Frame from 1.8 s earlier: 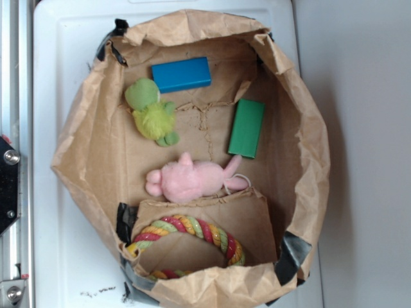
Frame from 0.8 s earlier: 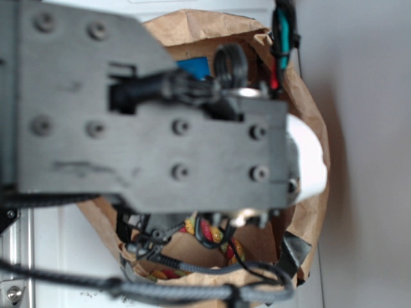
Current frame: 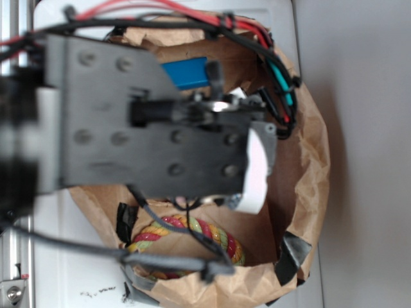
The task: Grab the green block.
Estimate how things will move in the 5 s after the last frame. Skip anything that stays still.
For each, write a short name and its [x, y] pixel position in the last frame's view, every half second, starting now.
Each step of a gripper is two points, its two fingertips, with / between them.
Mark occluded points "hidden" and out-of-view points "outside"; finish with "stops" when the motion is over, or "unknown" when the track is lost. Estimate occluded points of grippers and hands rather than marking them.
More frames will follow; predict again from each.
robot's right gripper: [258, 117]/[199, 152] [259, 108]/[200, 137] [266, 112]/[205, 134] [284, 113]/[219, 111] [297, 130]/[235, 116] [308, 149]/[250, 131] [310, 156]/[253, 137] [305, 154]/[251, 136] [298, 144]/[245, 126] [298, 152]/[248, 133] [288, 153]/[253, 141]

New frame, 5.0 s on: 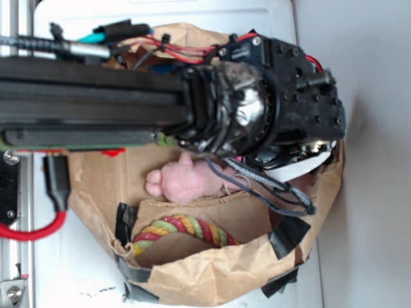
robot's right gripper: [288, 153]/[253, 141] [294, 139]/[261, 128] [271, 110]/[248, 113] [252, 141]/[234, 151] [267, 130]/[227, 150] [278, 113]/[208, 126] [262, 120]/[195, 136] [243, 114]/[197, 170] [246, 111]/[212, 176] [238, 103]/[223, 173] [202, 102]/[228, 163]

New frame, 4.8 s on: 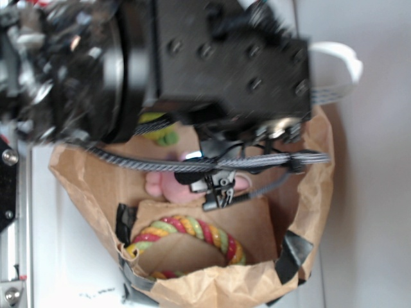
robot's right gripper: [215, 96]/[227, 163] [198, 114]/[232, 171] [224, 130]/[267, 180] [237, 127]/[276, 177] [232, 139]/[275, 186] [230, 145]/[279, 188] [243, 142]/[291, 182] [245, 125]/[293, 163] [252, 115]/[300, 150] [252, 107]/[299, 141] [244, 106]/[290, 140]

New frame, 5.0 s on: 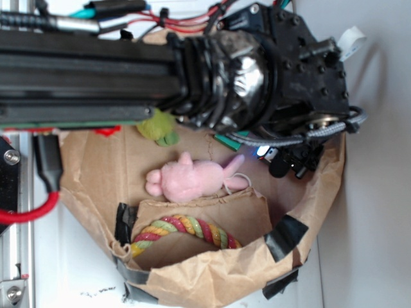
green block: [240, 122] [241, 122] [242, 122] [251, 128] [251, 128] [242, 129] [240, 130] hidden hidden [240, 130] [240, 130]
robot's right gripper: [244, 106]/[290, 140] [236, 100]/[280, 132] [239, 96]/[282, 128] [249, 100]/[278, 122] [250, 99]/[279, 121] [247, 107]/[276, 128] [259, 123]/[274, 133] [243, 165]/[257, 180] [237, 147]/[266, 179] [246, 125]/[288, 174] [239, 117]/[276, 164]

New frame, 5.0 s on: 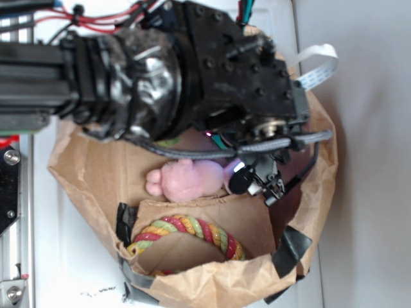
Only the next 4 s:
green block: [240, 130] [240, 130] [240, 130] [241, 131] [241, 132] [240, 134] [230, 137] [207, 160] [175, 168]
robot's right gripper: [239, 117]/[276, 164] [245, 105]/[283, 149] [252, 93]/[291, 135] [253, 102]/[289, 143] [251, 115]/[287, 152] [254, 119]/[282, 147] [248, 123]/[276, 154] [235, 143]/[262, 188] [221, 158]/[231, 217]

